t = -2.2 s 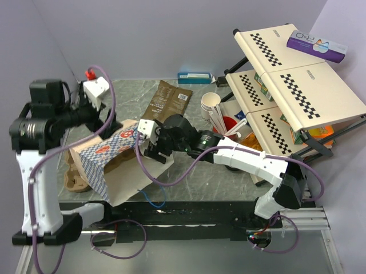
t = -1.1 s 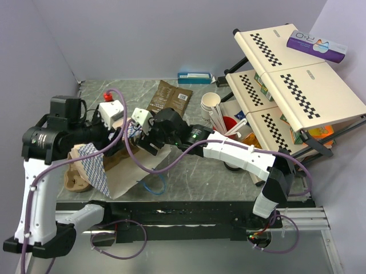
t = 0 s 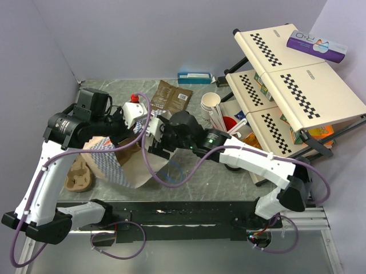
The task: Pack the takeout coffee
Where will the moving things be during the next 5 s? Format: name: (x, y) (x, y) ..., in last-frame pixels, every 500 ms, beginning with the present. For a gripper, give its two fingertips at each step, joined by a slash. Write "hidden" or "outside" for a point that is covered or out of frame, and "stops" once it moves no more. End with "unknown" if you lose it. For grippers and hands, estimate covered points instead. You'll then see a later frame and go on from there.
blue checkered paper bag: (129, 150) (143, 148) (152, 156) (158, 156) (163, 155) (167, 157) (169, 158) (169, 160) (168, 159) (167, 153) (169, 144)
brown pulp cup carrier: (127, 151) (139, 150) (148, 163) (153, 159) (158, 157) (163, 160) (164, 162) (165, 162) (165, 162) (165, 159) (168, 154)
robot's left gripper: (135, 135)/(135, 135) (142, 132)/(142, 132) (144, 137)/(144, 137) (144, 128)/(144, 128) (147, 131)/(147, 131) (153, 134)/(153, 134) (154, 136)/(154, 136) (157, 141)/(157, 141) (159, 142)/(159, 142) (159, 140)/(159, 140) (153, 125)/(161, 141)
robot's right gripper: (153, 149)/(158, 130) (159, 153)/(161, 133) (162, 154)/(158, 134) (169, 155)/(163, 136) (169, 153)/(166, 135) (176, 159)/(170, 140) (181, 159)/(175, 141) (183, 162)/(177, 144) (182, 161)/(177, 145) (180, 161)/(175, 144) (181, 157)/(177, 140)

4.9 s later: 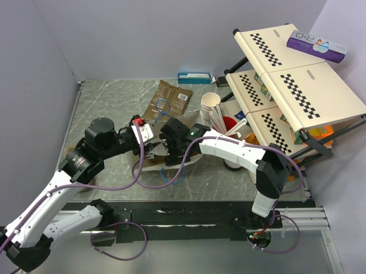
blue checkered paper bag: (169, 145) (169, 142) (166, 137) (164, 132) (163, 130) (164, 130) (164, 130) (164, 129) (165, 128) (165, 127) (166, 125)
brown pulp cup carrier: (168, 155) (168, 152) (166, 147) (166, 143) (166, 141) (166, 141) (166, 141) (166, 140) (166, 140) (167, 139) hidden
robot's left gripper: (154, 126)/(161, 142) (149, 121)/(159, 138) (129, 130)/(138, 149) (149, 140)/(152, 157) (121, 114)/(134, 137) (141, 129)/(147, 151) (99, 99)/(112, 120) (127, 119)/(129, 141) (146, 136)/(145, 144) (148, 143)/(148, 143) (151, 138)/(151, 138)
robot's right gripper: (181, 157)/(177, 140) (182, 153)/(179, 136) (183, 151)/(181, 134) (181, 149)/(179, 133) (180, 148)/(179, 132) (181, 147)/(179, 131) (180, 148)/(178, 132) (180, 147)/(178, 132) (180, 147)/(178, 131) (180, 145)/(178, 129) (177, 140)/(177, 124)

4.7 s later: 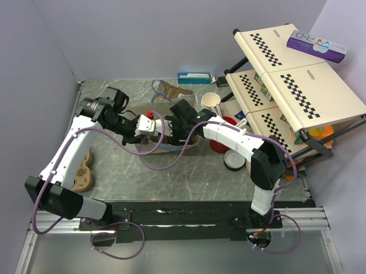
blue checkered paper bag: (165, 126) (167, 124) (169, 128) (173, 136) (177, 139) (178, 145) (175, 146) (171, 147) (170, 148) stops
coffee cup with white lid: hidden hidden hidden (186, 142) (189, 143) hidden hidden hidden (182, 157) stops
robot's left gripper: (149, 144)/(149, 144) (152, 136)/(152, 136) (152, 135)/(152, 135) (152, 138)/(152, 138) (153, 137)/(153, 137) (151, 138)/(151, 138) (146, 145)/(146, 145) (145, 145)/(145, 148) (144, 140)/(144, 153) (144, 129)/(146, 149) (138, 115)/(144, 137)
robot's right gripper: (179, 144)/(178, 128) (177, 140)/(176, 123) (177, 140)/(177, 123) (179, 142)/(178, 122) (183, 139)/(184, 118) (187, 128)/(189, 106) (190, 114)/(192, 91) (192, 108)/(195, 85) (192, 102)/(198, 79) (188, 103)/(195, 78) (184, 100)/(194, 76)

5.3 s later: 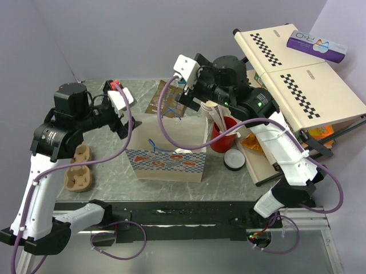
white wrapped straw: (221, 120) (221, 120) (221, 120) (221, 120) (221, 120) (222, 118) (228, 106) (231, 96) (183, 112) (146, 143) (146, 143)
robot's left gripper: (129, 99)/(142, 122) (133, 87)/(149, 106) (120, 72)/(140, 85) (125, 78)/(144, 91) (126, 79)/(144, 92) (126, 79)/(144, 92) (127, 80)/(145, 92) (131, 79)/(148, 91) (126, 76)/(144, 88) (110, 71)/(132, 81) (111, 80)/(131, 86)
robot's right gripper: (183, 95)/(195, 70) (187, 90)/(201, 67) (205, 76)/(220, 61) (218, 108)/(225, 101) (217, 109)/(224, 103) (217, 109)/(222, 105) (219, 105)/(219, 105) (233, 77)/(233, 77) (185, 89)/(185, 89) (150, 115)/(157, 98) (191, 89)/(213, 74)

